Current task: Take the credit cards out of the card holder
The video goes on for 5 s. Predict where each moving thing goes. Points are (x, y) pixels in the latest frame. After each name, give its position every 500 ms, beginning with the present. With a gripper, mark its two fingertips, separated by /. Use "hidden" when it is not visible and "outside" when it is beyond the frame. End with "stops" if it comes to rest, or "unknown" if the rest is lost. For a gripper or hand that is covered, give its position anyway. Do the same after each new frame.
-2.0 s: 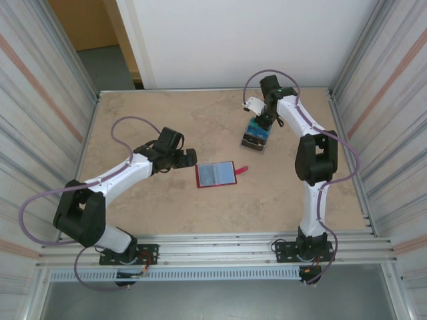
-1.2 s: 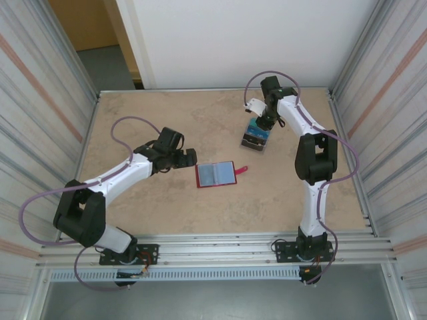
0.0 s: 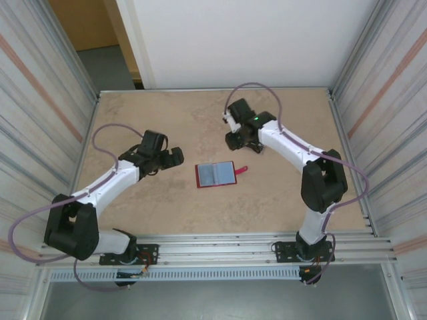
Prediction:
robot's left gripper: (156, 161)/(178, 155) (144, 170)/(164, 159) (144, 171)/(164, 159) (144, 171)/(164, 160) (145, 171)/(164, 160) (145, 170)/(165, 158) (152, 161)/(173, 152) (175, 162)/(198, 160) (181, 167)/(203, 166) (180, 172)/(202, 171) (178, 175)/(200, 174)
robot's right gripper: (230, 143)/(238, 139) (206, 176)/(212, 172) (200, 182)/(210, 177) (198, 182)/(208, 177) (201, 180)/(206, 178) (205, 178)/(211, 175) (214, 172)/(221, 169) (228, 174)/(234, 172) (237, 172)/(243, 171) (226, 168)/(232, 168) (215, 169)/(220, 170)

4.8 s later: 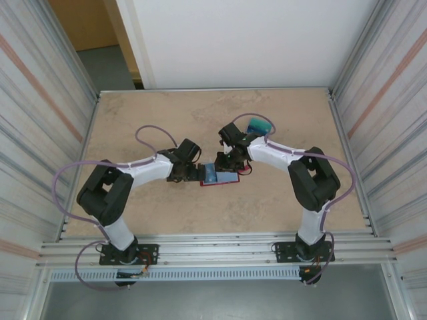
robot's right gripper: (217, 170)/(222, 170) (212, 171)/(218, 171) (211, 173)/(217, 174) (210, 172)/(215, 173) (209, 172)/(213, 173) (208, 172)/(210, 173) (209, 171)/(210, 171) (213, 168)/(213, 168) (211, 168)/(211, 169) (217, 168)/(217, 168) (220, 169)/(220, 169)

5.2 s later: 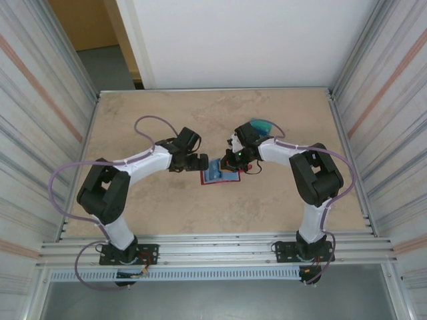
blue credit card: (214, 169) (213, 167) (214, 167) (214, 167) (226, 153) (238, 138) (250, 123) (257, 125) (257, 128) stops
robot's left gripper: (182, 164)/(204, 163) (185, 171)/(207, 171) (185, 171)/(207, 171) (185, 171)/(206, 171) (184, 170)/(205, 170) (183, 169)/(204, 168) (181, 164)/(202, 164) (180, 158)/(201, 157) stops
robot's right gripper: (220, 169)/(220, 169) (217, 167)/(218, 167) (213, 164)/(214, 165) (217, 167)/(217, 167) (222, 166)/(223, 166) (234, 153)/(234, 153) (253, 125)/(253, 125) (261, 121)/(261, 121) (261, 127)/(261, 127) (261, 131)/(262, 129) (257, 130)/(261, 126)

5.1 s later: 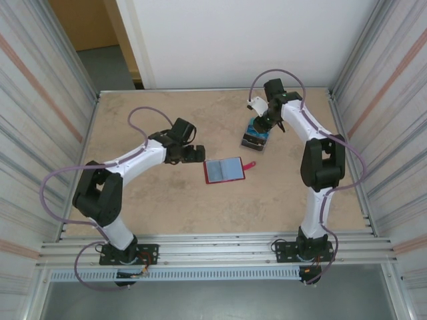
red card holder: (224, 170) (224, 170) (224, 170) (224, 170) (224, 170) (226, 169) (232, 166) stops
robot's left gripper: (178, 155)/(200, 154) (155, 163)/(177, 156) (142, 168)/(162, 158) (143, 167)/(163, 157) (144, 168)/(164, 158) (144, 167)/(165, 157) (146, 165)/(166, 155) (149, 162)/(170, 153) (172, 156)/(195, 153) (174, 154)/(197, 151) (178, 153)/(200, 149)
robot's right gripper: (257, 128)/(261, 123) (229, 153)/(238, 148) (207, 177)/(216, 171) (207, 179)/(217, 173) (208, 177)/(214, 174) (212, 174)/(217, 172) (220, 170)/(226, 167) (234, 163)/(241, 161) (250, 163)/(257, 162) (243, 155)/(251, 155) (240, 162)/(250, 162)

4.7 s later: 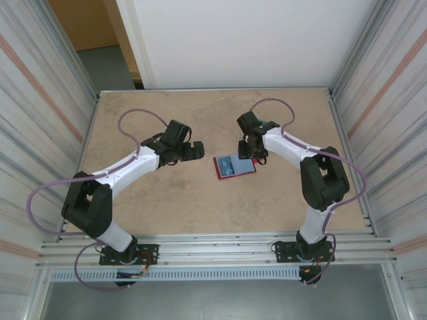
red card holder: (234, 165) (234, 165) (224, 171) (221, 174) stops
blue credit card: (225, 166) (225, 166) (215, 174) (211, 177) stops
robot's left gripper: (177, 152)/(199, 149) (178, 154)/(200, 150) (177, 154)/(199, 150) (172, 152)/(195, 148) (177, 156)/(200, 156) (180, 164)/(202, 166) (178, 171)/(200, 173) stops
robot's right gripper: (243, 155)/(253, 155) (240, 163)/(249, 162) (232, 168)/(241, 167) (228, 173)/(237, 172) (229, 168)/(239, 167) (222, 174)/(228, 174) (218, 173)/(223, 174) (215, 175)/(220, 175) (213, 176)/(219, 176) (213, 176)/(220, 176) (210, 176)/(216, 177)

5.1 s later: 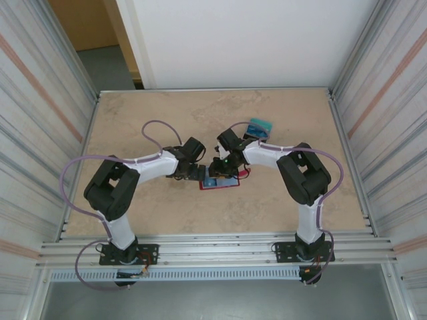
red card holder: (219, 176) (218, 175) (217, 175) (216, 175) (217, 175) (216, 175) (214, 175) (213, 175) (212, 175) stops
blue credit card: (209, 177) (208, 176) (207, 175) (208, 174) (211, 173) (213, 172) (213, 171) (213, 171) (226, 157) (243, 137) (254, 125)
robot's left gripper: (177, 171)/(200, 173) (176, 172)/(198, 174) (175, 172)/(197, 174) (175, 172)/(197, 174) (175, 172)/(197, 174) (181, 166)/(203, 168) (182, 170)/(204, 172) (183, 170)/(205, 173) (179, 168)/(201, 170) (178, 164)/(200, 166) (172, 156)/(196, 157)
robot's right gripper: (210, 176)/(215, 177) (210, 173)/(213, 174) (209, 172)/(210, 173) (211, 170)/(212, 170) (217, 170)/(217, 170) (216, 170)/(217, 170) (215, 169)/(216, 170) (212, 173)/(213, 173) (226, 154)/(226, 154) (252, 122)/(252, 122) (259, 125)/(259, 125)

